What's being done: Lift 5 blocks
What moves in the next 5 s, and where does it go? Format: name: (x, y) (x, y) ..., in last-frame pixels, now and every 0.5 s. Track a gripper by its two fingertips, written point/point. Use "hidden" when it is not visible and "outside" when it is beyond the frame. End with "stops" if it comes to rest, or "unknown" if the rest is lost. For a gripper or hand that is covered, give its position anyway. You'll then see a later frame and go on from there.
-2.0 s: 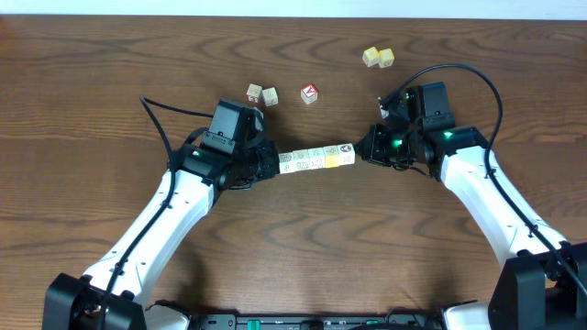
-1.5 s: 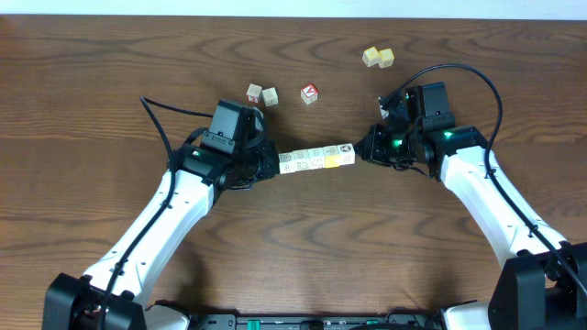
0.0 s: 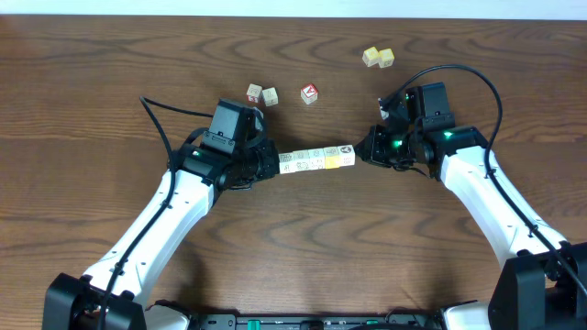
white wooden letter block: (286, 163) (286, 163) (286, 163) (286, 163) (286, 163) (286, 162) (287, 162) (287, 163) (287, 167) (288, 171) (288, 175)
white wooden letter block: (301, 161) (301, 161) (301, 161) (301, 161) (301, 161) (301, 160) (302, 160) (303, 161) (303, 165) (303, 169) (303, 173)

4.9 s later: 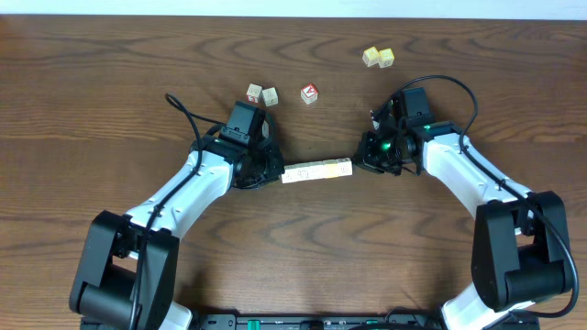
white wooden letter block: (316, 171) (316, 173) (316, 176) (315, 177) (314, 178) (314, 180) stops
yellow-faced wooden block: (331, 169) (330, 170) (331, 175) (329, 177) (328, 178) (327, 180) stops
white block with soccer ball picture: (345, 167) (344, 167) (344, 173) (343, 175) (342, 177) (341, 179) (340, 185) stops
robot's left gripper: (280, 171)/(281, 171) (280, 177)/(282, 177) (281, 176)/(282, 176) (280, 176)/(281, 175) (279, 174)/(280, 174) (277, 178)/(279, 178) (268, 180)/(270, 179) (223, 172)/(239, 167) (179, 187)/(214, 171) stops
robot's right gripper: (350, 161)/(350, 161) (348, 159)/(348, 159) (350, 167)/(350, 167) (349, 168)/(349, 168) (347, 172)/(347, 172) (347, 172)/(347, 172) (352, 185)/(352, 185) (376, 173)/(376, 173) (360, 202)/(410, 201) (353, 221)/(403, 218) (345, 207)/(393, 201)

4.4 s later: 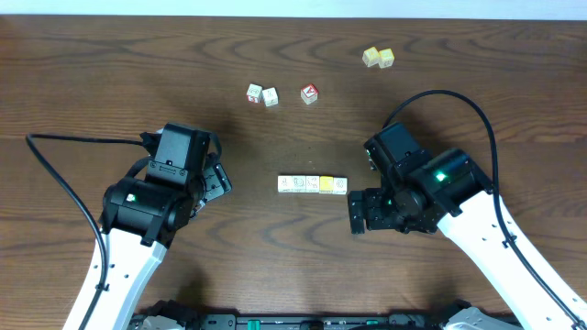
robot's right gripper: (353, 221)/(403, 218) (350, 216)/(400, 213) (347, 181)/(390, 167) (387, 191)/(432, 173) (396, 197)/(443, 181) (416, 190)/(465, 183) (421, 189)/(470, 184) (426, 187)/(476, 185) stops

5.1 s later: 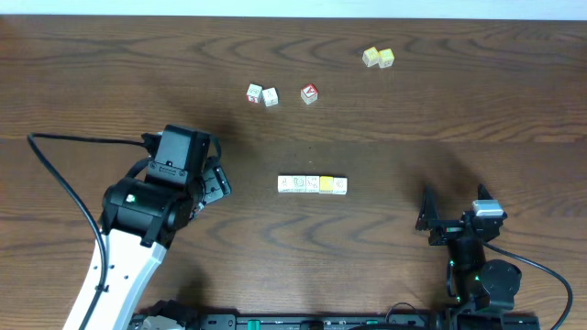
robot's left gripper: (177, 188)/(214, 173) (175, 188)/(211, 184) (146, 198)/(183, 191) (145, 188)/(182, 183) (152, 187)/(189, 185) stops

